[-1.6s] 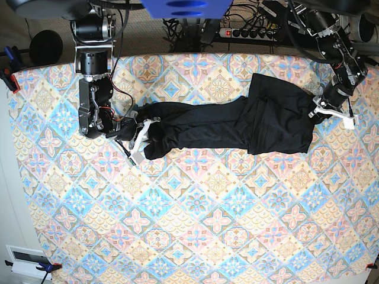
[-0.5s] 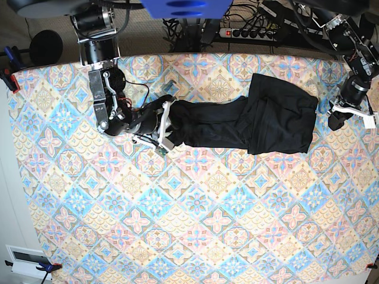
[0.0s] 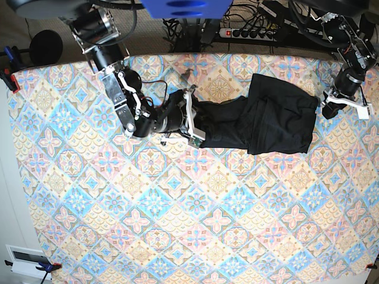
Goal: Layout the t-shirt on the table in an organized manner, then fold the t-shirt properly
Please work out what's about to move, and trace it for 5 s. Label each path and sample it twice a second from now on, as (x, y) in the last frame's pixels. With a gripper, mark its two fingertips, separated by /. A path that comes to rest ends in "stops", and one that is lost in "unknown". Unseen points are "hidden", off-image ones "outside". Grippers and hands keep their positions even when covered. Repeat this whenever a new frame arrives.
black t-shirt: (253, 119) (262, 119) (270, 120) (272, 125) (273, 125) (272, 124) (272, 123) (271, 123) (270, 124) (274, 123) (282, 119)
robot's left gripper: (325, 120)/(325, 121) (322, 118)/(322, 118) (329, 110)/(329, 110) (330, 109)/(330, 109) (330, 111)/(330, 111) (329, 112)/(328, 112) (315, 121)/(315, 121) (297, 154)/(284, 155) (273, 153)/(258, 153) (265, 149)/(260, 149) (320, 123)/(319, 124)
robot's right gripper: (200, 111)/(199, 112) (235, 121)/(235, 122) (257, 146)/(257, 147) (279, 160)/(279, 161) (290, 146)/(290, 147) (287, 161)/(281, 169) (258, 157)/(252, 163) (226, 166)/(219, 171) (227, 161)/(220, 166) stops

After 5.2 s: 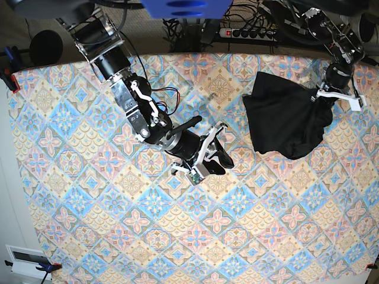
black t-shirt: (286, 117) (286, 117) (287, 116) (287, 116) (288, 116) (288, 116) (286, 121) (284, 127) (279, 133) stops
robot's left gripper: (324, 110)/(323, 111) (322, 108)/(316, 112) (339, 114)/(334, 119) (343, 121)/(338, 125) (342, 108)/(341, 108) (323, 101)/(322, 101) (307, 114)/(307, 114) (303, 131)/(302, 131) (290, 162)/(289, 162) (304, 144)/(303, 144) (293, 122)/(292, 122)
robot's right gripper: (229, 162)/(222, 168) (230, 159)/(223, 164) (241, 143)/(235, 149) (250, 117)/(246, 123) (254, 122)/(252, 124) (258, 128)/(257, 130) (261, 149)/(260, 152) (241, 150)/(240, 153) (230, 127)/(228, 129) (226, 136)/(225, 137) (247, 134)/(247, 135)

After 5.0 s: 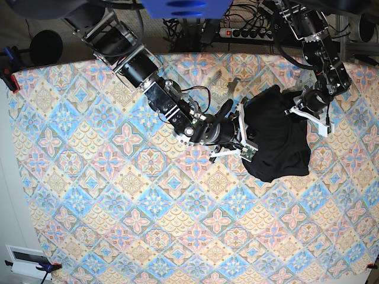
black t-shirt: (277, 134) (276, 133) (275, 133) (263, 134) (244, 134) (225, 135) (216, 133) (209, 131) (202, 129) stops
robot's left gripper: (293, 122)/(292, 122) (290, 123)/(290, 124) (317, 124)/(316, 124) (304, 118)/(304, 118) (278, 139)/(277, 140) (227, 147)/(226, 147) (249, 133)/(249, 133) (246, 118)/(245, 118) (207, 114)/(207, 114) (272, 122)/(271, 122) (319, 114)/(319, 114)
robot's right gripper: (247, 134)/(247, 135) (257, 135)/(257, 136) (246, 128)/(246, 129) (233, 142)/(232, 143) (170, 159)/(169, 160) (138, 168)/(137, 169) (144, 160)/(143, 161) (150, 148)/(149, 149) (150, 148)/(149, 149) (188, 135)/(188, 135) (242, 126)/(242, 126)

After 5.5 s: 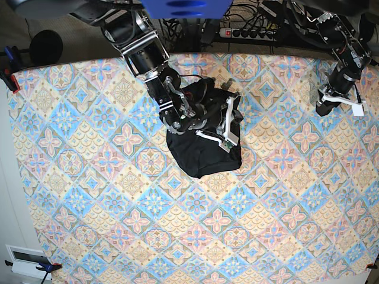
black t-shirt: (204, 128) (191, 133) (150, 148) (131, 153) (129, 154) (129, 154) (129, 154) (130, 154) (131, 154) (129, 153) (126, 150)
robot's left gripper: (320, 115)/(319, 116) (320, 123)/(320, 123) (316, 124)/(315, 124) (316, 124)/(315, 124) (316, 124)/(315, 124) (312, 128)/(312, 128) (312, 128)/(312, 128) (312, 128)/(312, 128) (310, 128)/(310, 128) (314, 132)/(314, 132) (319, 132)/(318, 133)
robot's right gripper: (234, 115)/(234, 115) (213, 126)/(213, 126) (171, 145)/(171, 145) (145, 158)/(145, 158) (149, 141)/(149, 141) (136, 149)/(136, 149) (148, 129)/(148, 129) (157, 124)/(157, 124) (157, 123)/(157, 123) (145, 114)/(145, 114) (140, 109)/(140, 109)

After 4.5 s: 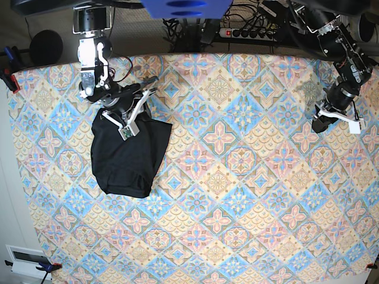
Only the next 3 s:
robot's left gripper: (314, 132)/(314, 132) (319, 132)/(318, 133) (324, 124)/(324, 125) (332, 84)/(331, 84) (328, 31)/(328, 31) (291, 12)/(291, 12) (263, 22)/(262, 22)
robot's right gripper: (145, 114)/(145, 114) (140, 109)/(140, 109) (143, 108)/(143, 108) (117, 72)/(117, 72) (94, 29)/(93, 29) (118, 15)/(118, 15) (125, 11)/(125, 11)

